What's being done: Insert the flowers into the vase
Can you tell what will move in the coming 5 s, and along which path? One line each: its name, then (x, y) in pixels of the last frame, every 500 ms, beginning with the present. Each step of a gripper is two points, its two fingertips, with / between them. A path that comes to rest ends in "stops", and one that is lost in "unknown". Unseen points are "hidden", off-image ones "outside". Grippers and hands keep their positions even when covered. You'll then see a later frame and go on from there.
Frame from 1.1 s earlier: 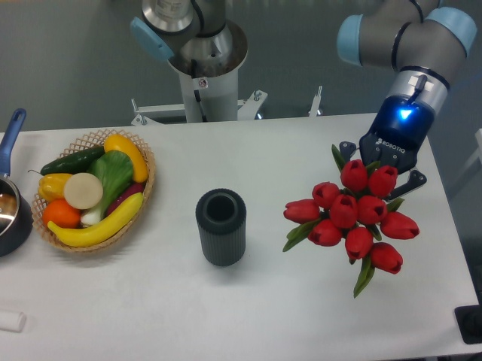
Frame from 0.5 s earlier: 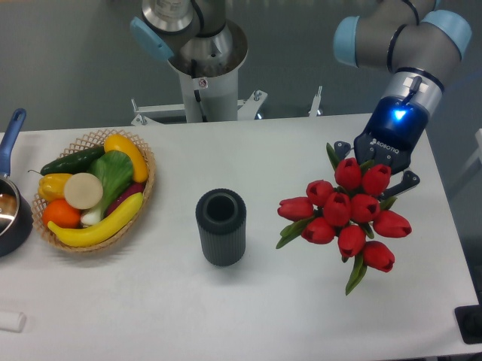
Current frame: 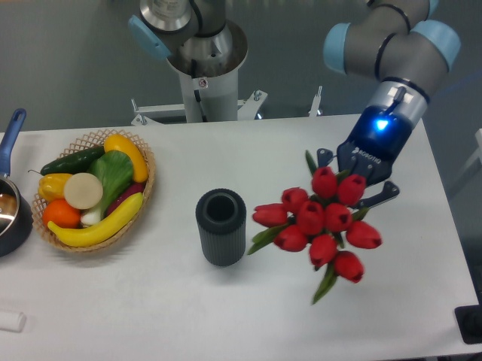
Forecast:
red tulip bouquet: (320, 222) (285, 195) (255, 172) (239, 160) (223, 149) (221, 164) (220, 186) (213, 200) (209, 203) (209, 211) (211, 220)
gripper: (328, 224)/(324, 222) (293, 221)/(289, 218) (259, 185)/(255, 182) (232, 167)/(229, 163) (228, 173)/(224, 170) (227, 182)/(223, 179) (229, 198)/(226, 194) (222, 205)/(218, 202) (219, 207)/(216, 203) (224, 214)/(217, 208) (233, 219)/(215, 202)

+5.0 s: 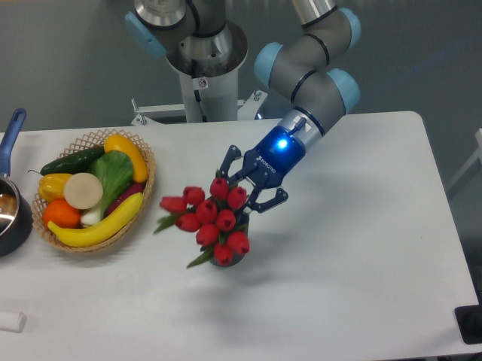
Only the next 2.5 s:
red tulip bouquet: (211, 220) (209, 211) stops
gripper: (233, 219)/(215, 202) (252, 218)/(217, 186) (303, 193)/(260, 169) (379, 184)/(330, 169) (442, 152)/(387, 144) (436, 133)/(396, 113)

